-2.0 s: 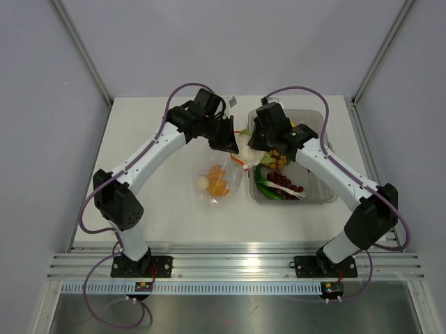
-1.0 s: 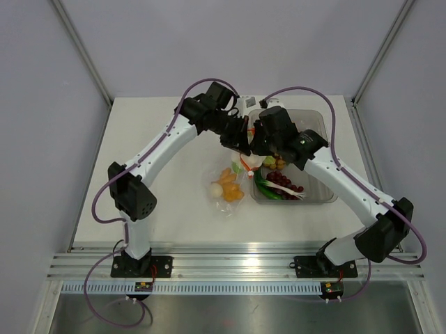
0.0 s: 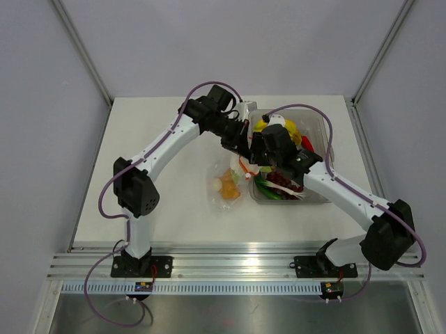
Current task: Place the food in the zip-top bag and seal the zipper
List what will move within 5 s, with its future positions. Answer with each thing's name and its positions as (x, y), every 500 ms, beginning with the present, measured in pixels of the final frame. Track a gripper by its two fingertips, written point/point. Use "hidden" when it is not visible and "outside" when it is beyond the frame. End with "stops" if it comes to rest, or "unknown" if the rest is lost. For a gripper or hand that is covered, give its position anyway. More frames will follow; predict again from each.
clear zip-top bag with orange zipper: (231, 176) (231, 174) (232, 174) (233, 174) (232, 172) (233, 147) (232, 152) stops
white cauliflower with green leaves: (245, 166) (247, 164) (247, 163) (248, 163) (244, 162) (231, 149) (229, 156) (229, 159) stops
orange food piece: (229, 186) (230, 184) (230, 185) (229, 185) (229, 184) (235, 159) (233, 167) (231, 172) stops
robot's left gripper: (251, 157)/(251, 157) (251, 154)/(252, 154) (251, 156)/(251, 156) (250, 157)/(250, 157) (246, 158)/(246, 158) (221, 143)/(221, 143) (219, 144)/(219, 144) (219, 146)/(225, 147) (220, 145)/(220, 145) (226, 146)/(226, 146) (227, 146)/(227, 146)
robot's right gripper: (247, 155)/(257, 155) (253, 146)/(268, 146) (266, 151)/(278, 156) (262, 147)/(272, 151) (259, 145)/(259, 145) (252, 129)/(252, 129) (249, 130)/(249, 130) (250, 132)/(250, 132) (249, 131)/(268, 133) (286, 184)/(303, 192) (283, 182)/(298, 193)

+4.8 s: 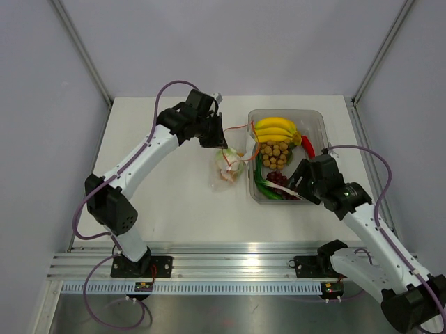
green onion: (275, 184) (275, 184) (275, 184) (275, 184) (274, 184) (274, 184) (274, 185) (275, 183) (282, 170) (288, 157) (279, 143)
robot's right gripper: (287, 183)/(302, 192) (281, 180)/(294, 191) (289, 166)/(304, 176) (269, 180)/(281, 189) (272, 181)/(283, 191) (272, 180)/(282, 190) (265, 179)/(272, 190) (275, 181)/(281, 190) (284, 181)/(284, 181) (296, 157)/(296, 157) (293, 144)/(293, 144)

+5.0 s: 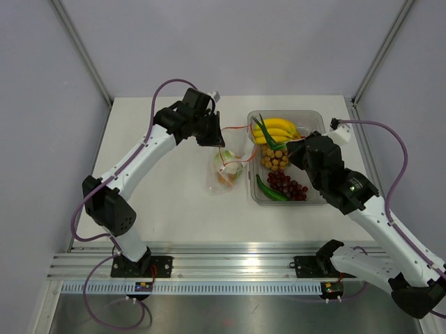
clear zip-top bag with orange zipper: (229, 157) (228, 159) (227, 160) (224, 165) (223, 166) (223, 164) (223, 163) (222, 163) (219, 161) (214, 162) (210, 165)
white cauliflower with green leaves: (227, 163) (227, 163) (227, 163) (223, 166) (222, 167) (222, 167) (221, 166) (220, 166) (216, 164) (209, 163) (206, 165)
green onion: (279, 142) (261, 143) (244, 145) (237, 152) (242, 152) (254, 146) (251, 144) (242, 144) (231, 148) (220, 152) (214, 160)
orange food piece: (226, 177) (226, 177) (226, 177) (224, 181) (223, 182) (222, 182) (222, 182) (221, 181) (220, 180) (216, 179) (210, 182)
white egg: hidden hidden hidden (210, 176) (209, 176) (209, 175) (208, 174) (208, 173) (207, 174) (201, 176) (196, 178)
robot's right gripper: (290, 144)/(290, 144) (278, 138)/(278, 138) (255, 144)/(255, 144) (241, 153)/(241, 153) (248, 148)/(248, 148) (268, 145)/(268, 145) (275, 148)/(275, 148) (250, 143)/(250, 143) (239, 140)/(239, 140) (228, 145)/(228, 145) (223, 162)/(223, 162)

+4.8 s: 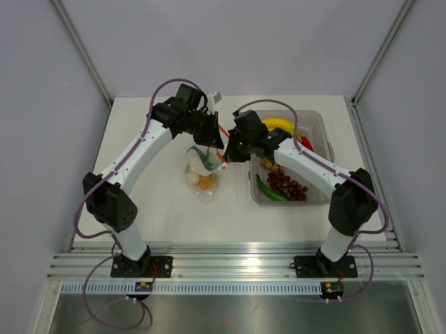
clear zip-top bag with orange zipper: (208, 166) (216, 165) (220, 168) (222, 168) (228, 170) (231, 167) (231, 166) (229, 162) (220, 148) (213, 155) (213, 159)
white cauliflower with green leaves: (201, 164) (217, 168) (223, 171) (224, 170) (230, 172) (233, 169) (232, 168) (230, 165) (223, 151) (210, 159) (207, 164)
green onion: (213, 160) (218, 160) (222, 168) (228, 170) (236, 175) (237, 174) (236, 174) (230, 170) (215, 158) (204, 163) (203, 167)
orange food piece: (207, 182) (215, 182) (218, 185) (218, 182) (225, 187) (225, 184) (225, 184) (225, 181) (222, 168) (204, 172) (199, 177)
white egg: (192, 178) (204, 176) hidden hidden hidden hidden hidden hidden hidden hidden hidden
robot's left gripper: (224, 147)/(224, 147) (231, 143)/(231, 143) (233, 142)/(234, 142) (235, 144)/(235, 144) (238, 146)/(238, 146) (237, 147)/(237, 147) (237, 148)/(237, 148) (219, 140)/(219, 140) (208, 134)/(208, 134) (214, 143)/(214, 143) (215, 143)/(215, 143)
robot's right gripper: (224, 160)/(224, 160) (223, 162)/(223, 162) (224, 170)/(224, 170) (227, 172)/(237, 173) (233, 163)/(243, 164) (259, 152)/(263, 153) (257, 161)/(264, 163) (250, 143)/(250, 143) (243, 145)/(243, 145) (234, 147)/(234, 147) (247, 137)/(260, 136)

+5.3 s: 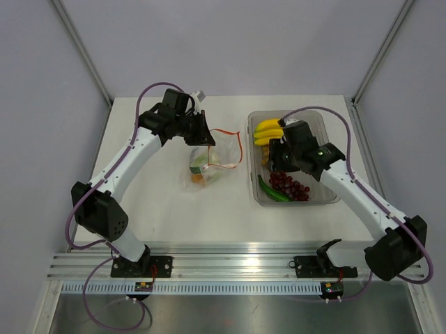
white cauliflower with green leaves: (207, 162) (207, 162) (207, 162) (208, 162) (209, 163) (211, 164) (212, 165) (214, 167) (214, 169) (212, 168) (210, 167)
green chili pepper: (271, 192) (271, 192) (272, 192) (273, 188) (274, 173) (269, 147) (253, 136) (244, 140) (237, 145) (226, 154) (221, 163)
orange food piece: (199, 177) (199, 177) (199, 177) (200, 178) (201, 178) (203, 179) (205, 179) (207, 181) (207, 182) (206, 182) (204, 179)
robot's left gripper: (215, 143)/(215, 143) (215, 143)/(215, 143) (215, 143)/(215, 143) (216, 143)/(216, 143) (216, 143)/(216, 143) (218, 143)/(218, 143) (218, 143)/(218, 143) (222, 146)/(222, 146) stops
robot's right gripper: (267, 167)/(280, 166) (272, 191)/(281, 189) (270, 193)/(279, 191) (270, 190)/(275, 189) (270, 172)/(273, 171) (267, 151)/(271, 150) (241, 134)/(244, 134) (246, 137)/(249, 138) (237, 144)/(239, 146) (224, 160)/(227, 161) (215, 164)/(225, 165)

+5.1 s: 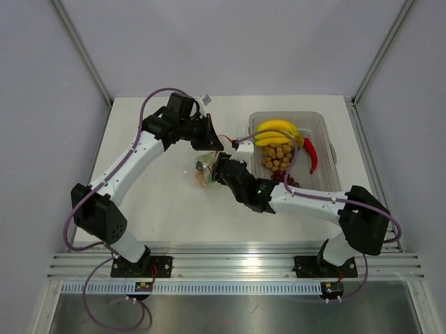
clear zip-top bag with orange zipper: (215, 163) (220, 164) (222, 163) (223, 163) (217, 159) (211, 155) (218, 157) (220, 159) (220, 160) (219, 161) (214, 163)
white cauliflower with green leaves: (210, 166) (215, 166) (216, 166) (217, 167) (216, 168) (216, 169) (223, 161) (224, 161) (224, 163) (218, 166) (211, 166)
green onion: (206, 166) (210, 168) (211, 168) (212, 168) (207, 169) (202, 169) (213, 171) (215, 172) (214, 172) (210, 170) (206, 169)
green chili pepper: (220, 167) (227, 164) (229, 162) (229, 161) (219, 157) (209, 153) (208, 154) (210, 156) (210, 159) (214, 162) (215, 165)
orange food piece: (202, 177) (208, 180) (208, 180) (209, 180) (211, 181) (213, 181) (223, 179) (222, 179) (220, 180) (215, 179) (208, 180)
robot's left gripper: (223, 148)/(223, 148) (224, 147)/(224, 147) (224, 147)/(224, 147) (224, 147)/(224, 147) (206, 135)/(206, 135) (200, 139)/(200, 139) (202, 146)/(203, 146) (207, 144)/(207, 144) (208, 145)/(208, 145) (209, 145)/(209, 145) (211, 145)/(211, 145)
robot's right gripper: (214, 165)/(227, 165) (232, 150)/(246, 150) (251, 161)/(265, 164) (255, 159)/(255, 159) (240, 137)/(240, 137) (229, 143)/(229, 143) (237, 148)/(238, 148) (224, 140)/(236, 139) (210, 148)/(221, 148) (214, 152)/(214, 152) (215, 160)/(215, 160)

